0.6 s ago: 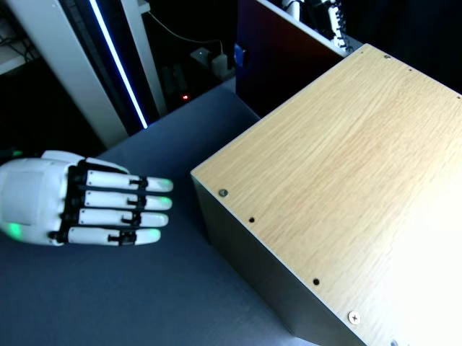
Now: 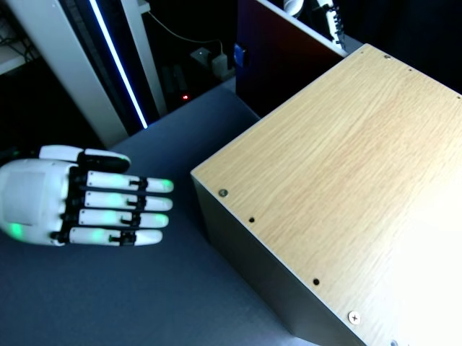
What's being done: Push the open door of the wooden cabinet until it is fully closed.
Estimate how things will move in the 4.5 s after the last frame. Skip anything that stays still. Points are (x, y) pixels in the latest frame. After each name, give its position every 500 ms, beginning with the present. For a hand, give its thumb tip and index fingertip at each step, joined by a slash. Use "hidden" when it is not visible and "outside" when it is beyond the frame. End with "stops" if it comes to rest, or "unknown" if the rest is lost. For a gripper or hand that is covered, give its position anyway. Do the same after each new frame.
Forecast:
reddish-brown cabinet door: (282, 74) (274, 80) (265, 85) (256, 98) (249, 112) hidden hidden hidden hidden hidden
left robot hand: (129, 161)/(173, 186) (129, 160)/(173, 186) (129, 159)/(173, 186) (130, 161)/(174, 187) (128, 163)/(173, 188) (128, 163)/(172, 189) (128, 163)/(172, 189) (128, 164)/(172, 190) (122, 157)/(165, 175) (118, 153)/(160, 167)
right robot hand: (289, 14)/(340, 50) (278, 19)/(326, 51) (266, 25)/(311, 52) (256, 33)/(298, 58) (246, 42)/(284, 68) (250, 45)/(285, 79) (254, 49)/(285, 89) (258, 53)/(286, 100) (289, 20)/(322, 74) (307, 0)/(344, 58)

